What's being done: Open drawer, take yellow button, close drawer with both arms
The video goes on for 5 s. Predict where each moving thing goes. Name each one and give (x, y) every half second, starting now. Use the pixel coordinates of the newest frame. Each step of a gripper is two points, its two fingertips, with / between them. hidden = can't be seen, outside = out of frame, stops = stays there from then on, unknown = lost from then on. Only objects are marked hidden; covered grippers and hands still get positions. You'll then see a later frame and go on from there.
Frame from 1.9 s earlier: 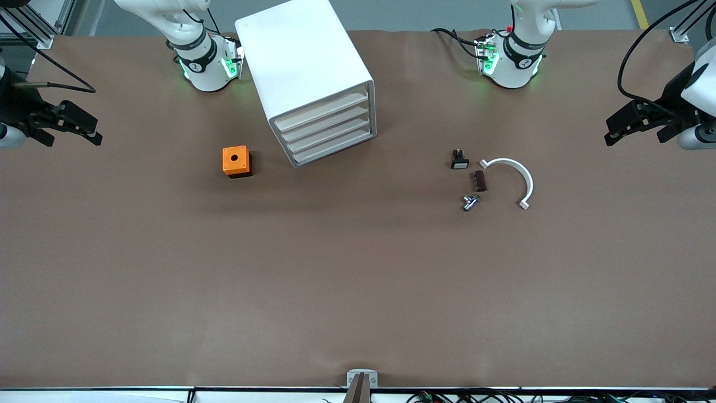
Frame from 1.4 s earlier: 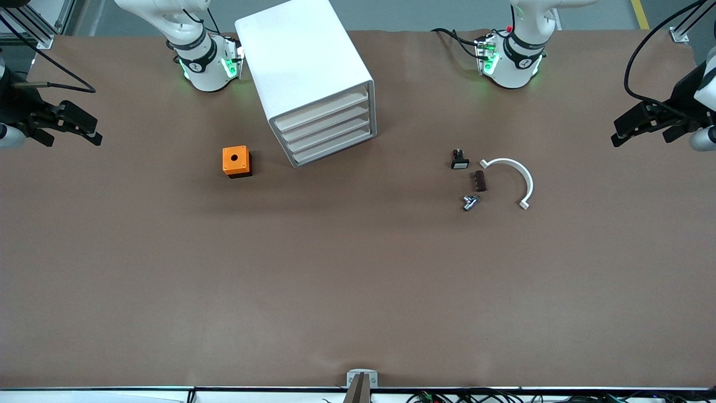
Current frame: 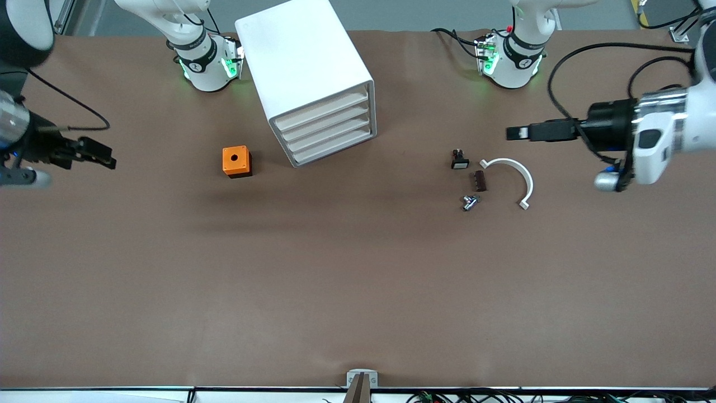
robot's left gripper: (504, 134)/(521, 132) (443, 141)/(463, 122) (392, 162)/(415, 132) (375, 174)/(390, 138) (382, 180)/(387, 150) (381, 160)/(380, 136) (370, 139)/(368, 120) (357, 120)/(356, 107) (355, 112)/(353, 100) (354, 98)/(353, 88) (352, 91)/(352, 87)
robot's right gripper: (72, 166)/(113, 166) (83, 180)/(122, 180) (84, 180)/(123, 180) (100, 175)/(138, 181) (114, 171)/(151, 181) (123, 169)/(160, 181) (132, 167)/(167, 181) (137, 165)/(172, 181) (148, 163)/(182, 180) (156, 161)/(190, 178) (191, 158)/(223, 177)

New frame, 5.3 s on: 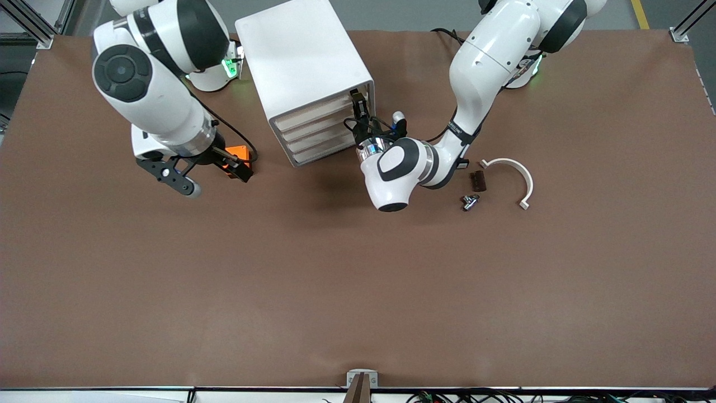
white drawer: (305, 65) (308, 72) (320, 101) (329, 120) (331, 125) stops
yellow push button: hidden hidden (343, 113) (352, 129) (354, 135) (355, 138) (356, 139) (356, 140) (352, 144) (282, 187) (192, 236)
robot's left gripper: (352, 90)/(352, 88) (354, 97)/(354, 95) (365, 120)/(365, 117) (375, 135)/(375, 133) (378, 145)/(378, 140) (375, 164)/(385, 140) (376, 182)/(395, 153) (382, 205)/(403, 178) (384, 218)/(407, 194) (376, 224)/(400, 202) (381, 232)/(405, 210)
robot's right gripper: (213, 157)/(244, 177) (245, 146)/(274, 168) (289, 140)/(315, 163) (316, 134)/(340, 158) (331, 125)/(353, 149) (340, 128)/(360, 152) (348, 126)/(366, 150) (358, 130)/(365, 140) (357, 133)/(365, 142) (284, 175)/(295, 183) (188, 225)/(200, 229)

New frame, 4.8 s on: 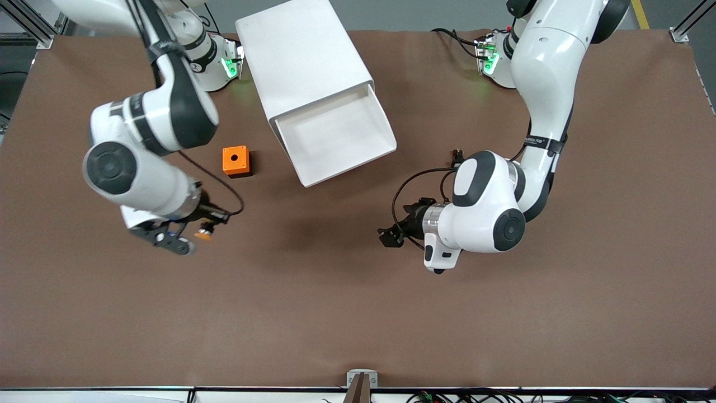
white drawer: (332, 128) (332, 128) (332, 128) (330, 124) (328, 120) (326, 117) (320, 104) (314, 90) (309, 76) (306, 68) (305, 66)
yellow push button: (206, 228) (165, 252) (142, 260) (145, 262) (149, 263) (152, 265) stops
robot's left gripper: (380, 231)/(403, 209) (380, 230)/(405, 211) (366, 217)/(396, 202) (350, 197)/(381, 184) (343, 184)/(373, 172) (332, 173)/(362, 160) (323, 159)/(352, 147) (319, 149)/(348, 138) (312, 139)/(342, 128) (311, 132)/(340, 121) (307, 125)/(336, 114)
robot's right gripper: (211, 211)/(224, 216) (165, 240)/(177, 243) (141, 250)/(151, 252) (140, 251)/(150, 253) (147, 254)/(157, 256) (147, 258)/(165, 261) (123, 247)/(154, 250) (91, 211)/(130, 213) (77, 194)/(119, 195) (73, 193)/(116, 194) (54, 186)/(99, 187)

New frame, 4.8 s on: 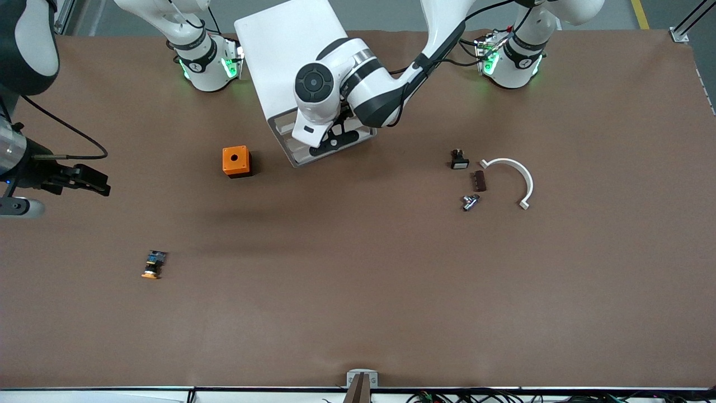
robot's left gripper: (310, 130)/(339, 119) (307, 123)/(336, 111) (307, 128)/(336, 115) (329, 155)/(360, 137) (407, 146)/(443, 131) (491, 135)/(530, 124) (541, 136)/(581, 131) (556, 148)/(596, 143) (571, 151)/(613, 145) (575, 145)/(618, 140) (577, 153)/(620, 148)
robot's right gripper: (62, 190)/(106, 192) (56, 174)/(101, 176) (48, 162)/(93, 164) (48, 152)/(94, 154) (55, 148)/(101, 148) (56, 143)/(102, 143) (58, 138)/(103, 139) (55, 137)/(100, 138) stops

